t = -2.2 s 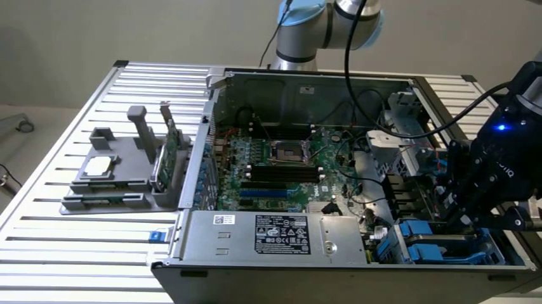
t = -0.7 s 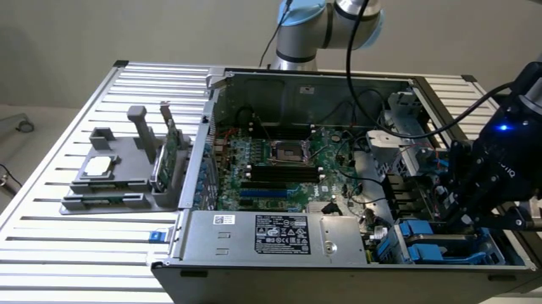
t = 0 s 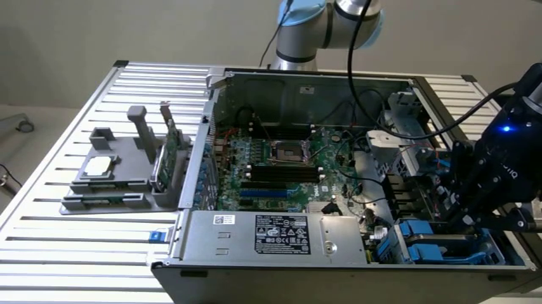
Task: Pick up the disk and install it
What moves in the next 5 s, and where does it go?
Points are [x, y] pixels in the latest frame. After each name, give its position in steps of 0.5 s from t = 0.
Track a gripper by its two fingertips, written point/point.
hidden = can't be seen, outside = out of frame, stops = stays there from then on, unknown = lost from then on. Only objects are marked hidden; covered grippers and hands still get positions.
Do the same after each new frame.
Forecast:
gripper: [455, 226]/[453, 221] [456, 229]/[453, 225] [456, 231]/[453, 227] [455, 232]/[452, 227] [454, 231]/[452, 227] [453, 231]/[450, 227] [455, 237]/[446, 221] [462, 242]/[444, 212] [463, 241]/[444, 206] [463, 239]/[443, 203] [461, 236]/[442, 200]

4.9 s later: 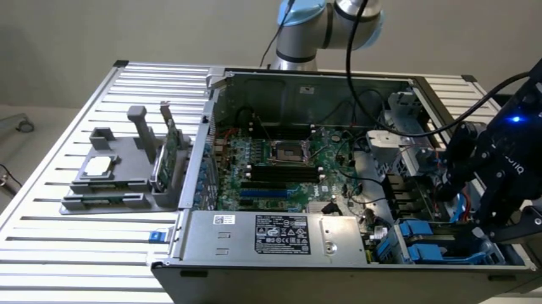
gripper: [462, 237]/[442, 201] [457, 235]/[438, 199] [450, 234]/[432, 198] [446, 234]/[428, 198] [446, 234]/[428, 198] [446, 234]/[428, 198] [446, 234]/[428, 198] [445, 234]/[427, 198] [433, 225]/[416, 190] [426, 210]/[410, 178] [423, 200]/[408, 170]

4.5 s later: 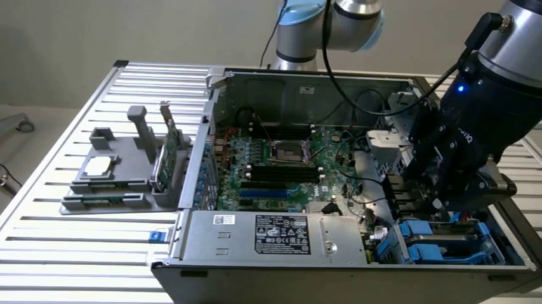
gripper: [426, 210]/[410, 178] [423, 200]/[408, 170] [420, 190]/[410, 171] [423, 183]/[416, 170] [428, 185]/[421, 172] [435, 187]/[426, 174] [438, 186]/[430, 173] [442, 185]/[433, 173] [445, 186]/[436, 174] [448, 186]/[439, 174] [448, 184]/[443, 178]

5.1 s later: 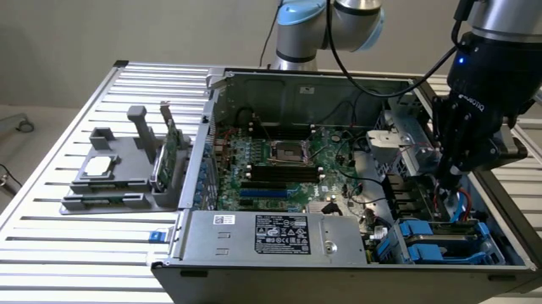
gripper: [447, 183]/[444, 179] [448, 185]/[445, 181] [447, 188]/[444, 184] [449, 199]/[446, 195] [448, 205]/[446, 201] [447, 210]/[444, 206] [445, 214]/[442, 209] [444, 216]/[441, 211] stops

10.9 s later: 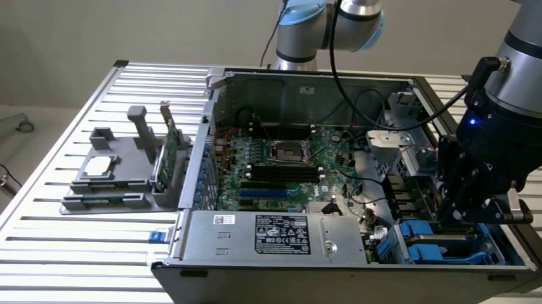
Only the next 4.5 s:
gripper: [449, 221]/[446, 217] [450, 223]/[447, 218] [450, 224]/[448, 219] [451, 225]/[448, 221] [451, 227]/[449, 222] [451, 228]/[448, 223] [450, 227]/[448, 223] [450, 227]/[448, 222] [454, 232]/[445, 217] [459, 231]/[447, 212]

